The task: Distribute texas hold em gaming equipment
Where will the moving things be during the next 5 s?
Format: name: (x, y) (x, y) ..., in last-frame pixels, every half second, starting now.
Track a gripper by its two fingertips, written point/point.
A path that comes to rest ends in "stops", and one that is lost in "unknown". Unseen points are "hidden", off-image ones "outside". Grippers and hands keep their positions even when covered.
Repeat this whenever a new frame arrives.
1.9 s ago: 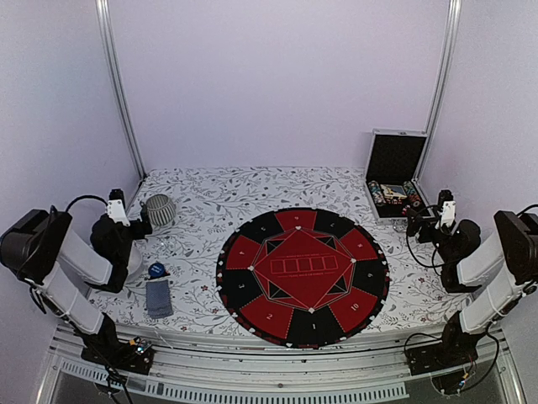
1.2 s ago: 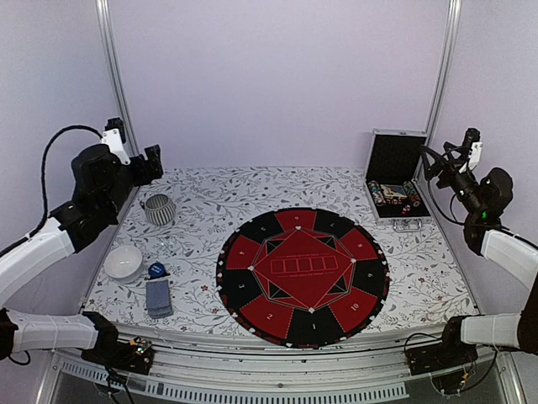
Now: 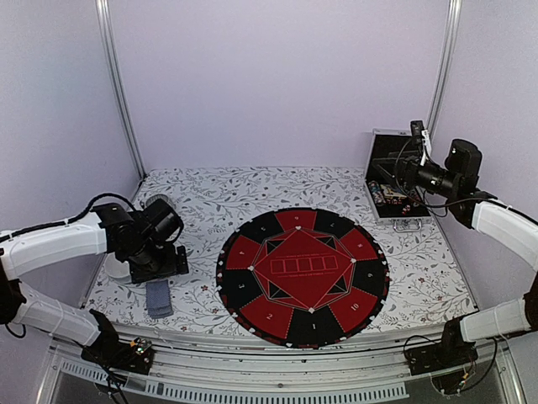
robot's left gripper: (152, 278)/(186, 271) (142, 288)/(174, 277) (144, 276)/(174, 264) (148, 241)/(177, 233) (148, 245)/(176, 240) (153, 250)/(178, 246) (156, 251)/(178, 248) (161, 252)/(178, 250) (221, 219)/(237, 231) (253, 217)/(265, 237) (254, 215)/(265, 236)
robot's right gripper: (374, 162)/(389, 156) (372, 165)/(387, 158) (371, 166)/(386, 158) (371, 167)/(386, 159) (371, 167)/(386, 160) (370, 168)/(385, 160) (370, 168)/(384, 161) (370, 168)/(384, 161) (346, 163)/(357, 165) (279, 206)/(284, 210) (266, 219)/(268, 221)

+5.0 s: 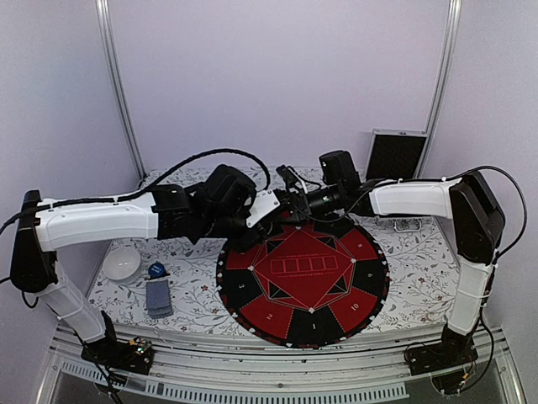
clear round dealer button: hidden hidden (325, 211) (324, 220) stops
robot's left gripper: (254, 215)/(265, 236) (249, 209)/(269, 242) (227, 212)/(253, 236) (208, 223)/(237, 239) (174, 238)/(205, 243) (153, 252)/(178, 252) (149, 261)/(171, 260) (147, 268)/(169, 267) (150, 272)/(168, 270) (153, 269)/(168, 267) (181, 240)/(196, 244)
robot's right gripper: (266, 219)/(269, 221) (273, 219)/(274, 220) (334, 208)/(335, 209) (329, 215)/(334, 219) (333, 202)/(354, 208) (329, 197)/(352, 199) (330, 203)/(353, 204) (330, 203)/(353, 204) (330, 203)/(353, 204) (330, 203)/(353, 204) (323, 201)/(344, 204)

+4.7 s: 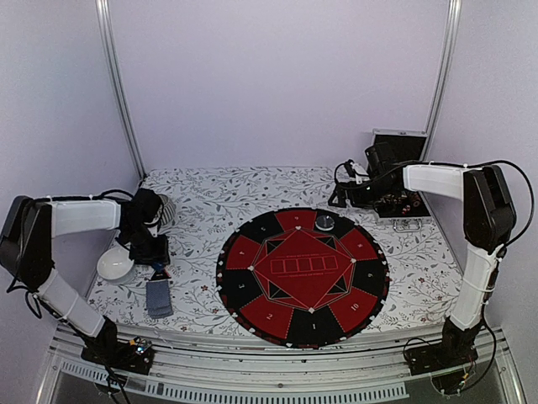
blue small blind button: (157, 263) hidden hidden hidden (254, 238) (258, 233) (258, 236) (257, 239) stops
robot's left gripper: (154, 263)/(169, 262) (219, 234)/(232, 244) (238, 236)/(249, 251) (238, 236)/(249, 250) (224, 230)/(245, 251) (238, 232)/(251, 244) (247, 243)/(255, 250) (253, 247)/(254, 248) stops
robot's right gripper: (329, 203)/(352, 204) (293, 203)/(309, 207) (250, 239)/(256, 245) (244, 241)/(244, 242) (260, 234)/(261, 235) (262, 233)/(262, 233) (259, 239)/(259, 239) (261, 243)/(260, 241) (274, 238)/(273, 236) (270, 240)/(269, 239) (270, 240)/(269, 239)

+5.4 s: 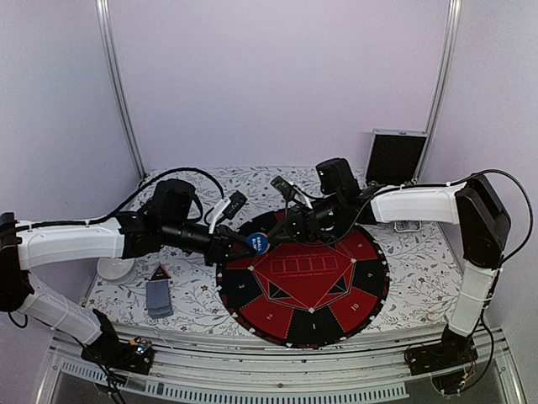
blue small blind button: (257, 243) (257, 243) (256, 241) (258, 243) (264, 280) (269, 319) (269, 319) hidden hidden (267, 317) (267, 317)
orange big blind button: (259, 242) (259, 242) (259, 243) (261, 243) (267, 239) (278, 233) (293, 232) (307, 236) (335, 252) (354, 285) (351, 302)
robot's left gripper: (254, 251)/(255, 252) (253, 249)/(255, 251) (252, 246)/(254, 249) (251, 245)/(253, 248) (252, 246)/(252, 247) (252, 266)/(260, 278) (277, 303)/(282, 327) (273, 306)/(277, 326) (271, 300)/(276, 322) (251, 264)/(262, 281) (225, 238)/(242, 250)
robot's right gripper: (268, 241)/(268, 240) (268, 240)/(268, 239) (268, 240)/(268, 239) (271, 238)/(271, 238) (273, 238)/(273, 238) (291, 230)/(292, 230) (306, 230)/(306, 230) (309, 231)/(309, 230) (355, 254)/(355, 254) (364, 281)/(364, 281) (360, 298)/(366, 302)

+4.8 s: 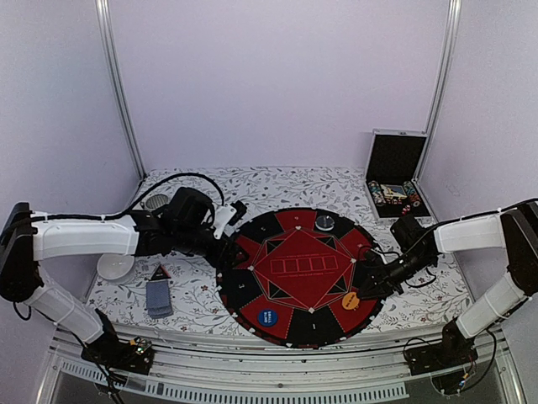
robot's left gripper: (232, 244)/(248, 257) (218, 232)/(237, 242) (188, 219)/(216, 220) (154, 258)/(186, 253) (152, 266)/(184, 260) (149, 272)/(182, 265) (150, 269)/(183, 262) (157, 258)/(189, 255) (168, 227)/(199, 230) (168, 227)/(200, 232) (169, 229)/(200, 235)
robot's right gripper: (359, 296)/(359, 296) (357, 263)/(382, 271) (368, 178)/(398, 179) (365, 190)/(394, 185) (364, 194)/(393, 187) (362, 196)/(391, 190) (385, 177)/(406, 179) (375, 194)/(389, 189) (379, 201)/(384, 186) (381, 202)/(381, 187) (383, 204)/(382, 193)

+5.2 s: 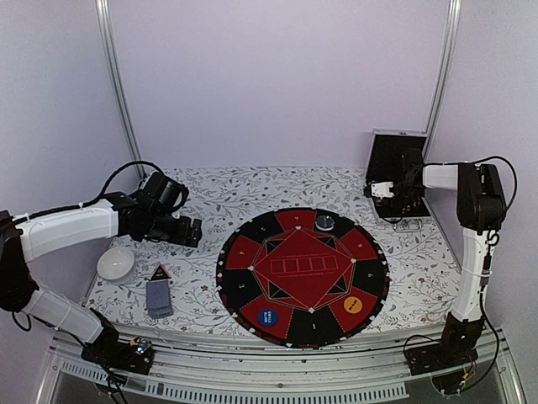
robot's left gripper: (170, 230)/(201, 236) (171, 232)/(202, 237) (171, 232)/(202, 237) (171, 233)/(201, 239) (170, 235)/(201, 241) (169, 237)/(200, 243) (169, 237)/(200, 243) (169, 237)/(200, 243) (169, 237)/(200, 243) (168, 234)/(198, 240) (188, 206)/(214, 220)
robot's right gripper: (383, 203)/(382, 193) (383, 205)/(382, 196) (381, 203)/(381, 194) (382, 205)/(380, 194) (379, 201)/(378, 192) (377, 204)/(377, 200) (374, 202)/(373, 194) (372, 198)/(372, 191) (373, 198)/(373, 195) (376, 190)/(377, 187) (370, 144)/(372, 142)

